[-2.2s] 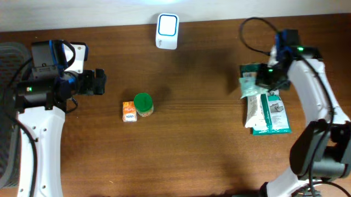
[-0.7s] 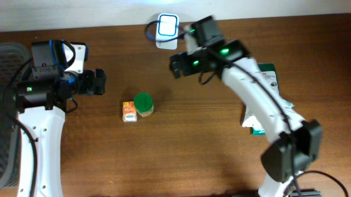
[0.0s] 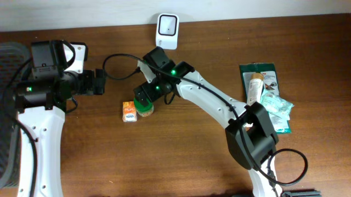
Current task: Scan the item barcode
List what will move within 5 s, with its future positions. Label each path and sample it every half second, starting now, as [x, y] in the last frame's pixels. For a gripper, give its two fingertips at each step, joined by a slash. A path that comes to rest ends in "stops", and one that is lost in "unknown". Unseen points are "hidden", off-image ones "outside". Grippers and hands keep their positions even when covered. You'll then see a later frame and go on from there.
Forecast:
green-lidded jar: [144, 105] [144, 105] [143, 105] [156, 105] [169, 103] [173, 102] [173, 102] [175, 103] [177, 97] [178, 102] [178, 103]
robot's right gripper: [137, 99]/[156, 87] [140, 85]/[162, 87] [135, 98]/[156, 103] [142, 100]/[159, 102] [171, 90]/[191, 88] [160, 102]/[180, 94] [161, 100]/[183, 98] [168, 105]/[181, 102] [174, 103]/[179, 92] [178, 112]/[181, 91] [173, 84]/[195, 76]

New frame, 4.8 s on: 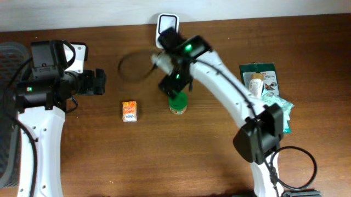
green-lidded jar: [178, 103] [178, 103] [178, 103] [177, 104] [178, 100] [181, 91] [185, 89] [183, 94] [184, 82] [187, 91] [187, 93]
robot's right gripper: [168, 94]/[185, 76] [168, 94]/[189, 87] [164, 104]/[186, 97] [169, 104]/[184, 100] [168, 102]/[179, 99] [181, 83]/[189, 84] [185, 82]/[193, 83] [179, 91]/[188, 89] [179, 84]/[189, 77] [181, 95]/[192, 86] [179, 99]/[194, 85]

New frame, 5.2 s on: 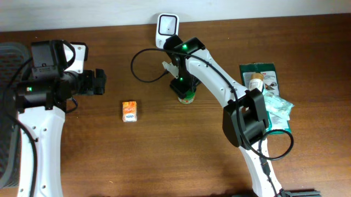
green-lidded jar: [186, 93] [173, 57] hidden hidden hidden [214, 68] [238, 97] stops
robot's right gripper: [181, 97]/[192, 87] [166, 74]/[175, 69] [167, 15]/[175, 5] [172, 17]/[176, 7] [172, 22]/[178, 12] [209, 71]/[220, 66] [231, 95]/[245, 93] [216, 78]/[240, 76] [149, 80]/[158, 79] [132, 106]/[140, 106] [127, 115]/[131, 114]

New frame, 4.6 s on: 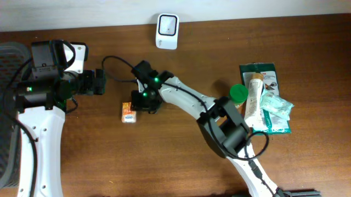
orange tissue pack: [129, 112] [124, 116] [151, 111] [151, 111] [155, 110] [157, 109] [169, 97] [186, 65] hidden hidden hidden
robot's right gripper: [131, 110]/[139, 110] [129, 114]/[130, 114] [165, 102]/[169, 101] [148, 111]/[155, 108] [155, 111]/[163, 110] [157, 114]/[160, 114] [177, 91]/[177, 91] [191, 68]/[191, 68] [182, 36]/[182, 36] [178, 16]/[178, 16] [176, 28]/[176, 28]

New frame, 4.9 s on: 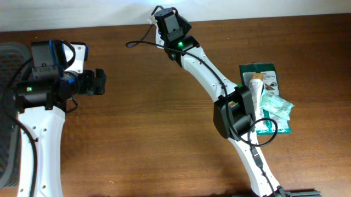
orange tissue pack: hidden [270, 63] [275, 85] [279, 100] stops
robot's right gripper: [177, 23]/[177, 23] [240, 37]/[240, 37] [280, 91]/[283, 92] [266, 86]/[287, 93] [279, 73]/[311, 76] [277, 73]/[309, 76] [255, 73]/[290, 65] [248, 83]/[282, 73] [249, 96]/[283, 86] [242, 114]/[275, 103] [237, 118]/[267, 108]

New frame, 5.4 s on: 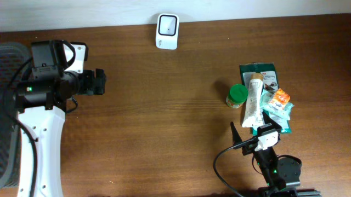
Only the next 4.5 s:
robot's left gripper: [71, 77]/[103, 78] [71, 77]/[103, 78] [71, 77]/[103, 78] [67, 76]/[100, 77] [44, 63]/[86, 64] [64, 113]/[103, 112] [77, 121]/[111, 120] [84, 126]/[115, 126] stops

